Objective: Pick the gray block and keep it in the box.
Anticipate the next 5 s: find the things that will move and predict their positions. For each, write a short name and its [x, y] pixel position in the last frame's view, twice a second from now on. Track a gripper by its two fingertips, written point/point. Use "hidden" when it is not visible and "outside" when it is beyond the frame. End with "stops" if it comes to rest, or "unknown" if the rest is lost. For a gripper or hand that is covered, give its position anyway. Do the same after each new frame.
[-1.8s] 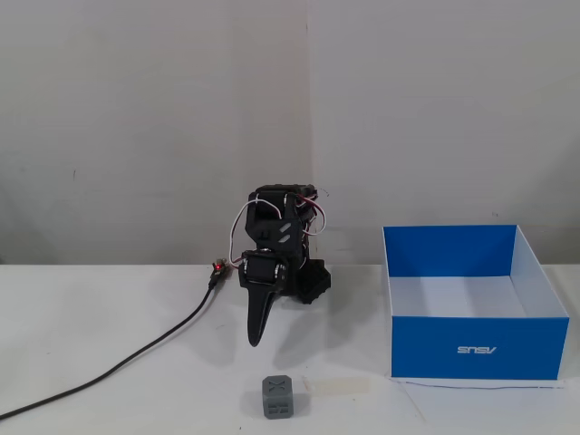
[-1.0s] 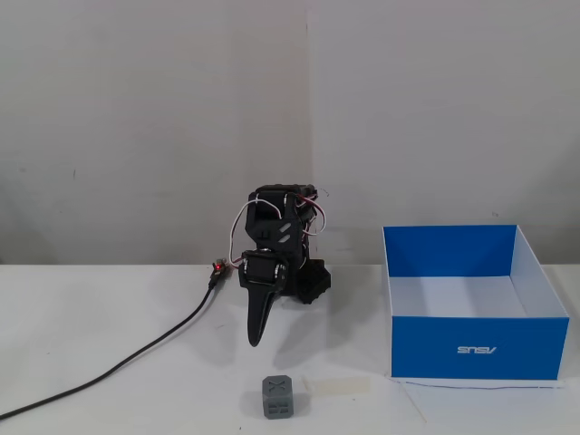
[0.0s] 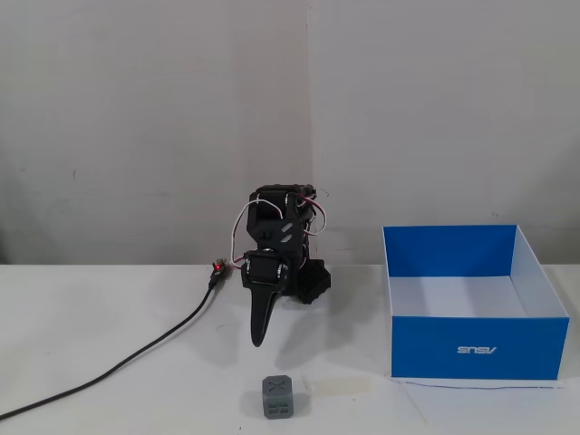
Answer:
gray block: [277, 397] [277, 397] [277, 397] [277, 397] [277, 397] [277, 397] [277, 397] [277, 397] [278, 398] [280, 401] [340, 333]
gripper: [263, 348]/[263, 348] [264, 348]/[264, 348] [266, 341]/[266, 341] [276, 336]/[276, 336] [282, 342]/[281, 345] [282, 357]/[280, 371] [282, 372]/[280, 396] [283, 389]/[280, 415] [283, 397]/[281, 413] [283, 395]/[282, 410] [321, 349]/[327, 356]

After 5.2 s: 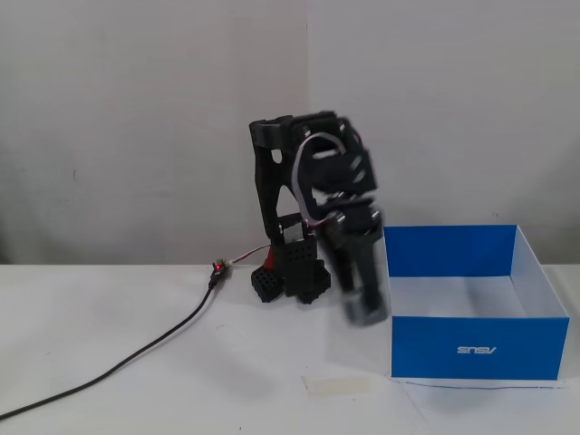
gray block: [364, 306] [436, 245] [454, 245] [460, 295] [462, 314] stops
gripper: [357, 314]/[368, 317] [426, 252]/[445, 245] [443, 253]/[463, 245] [448, 253]/[481, 240] [416, 268]/[417, 268] [321, 288]/[321, 289] [258, 315]/[258, 315] [260, 341]/[259, 341] [259, 344]/[259, 344] [261, 346]/[261, 346] [263, 347]/[263, 347]

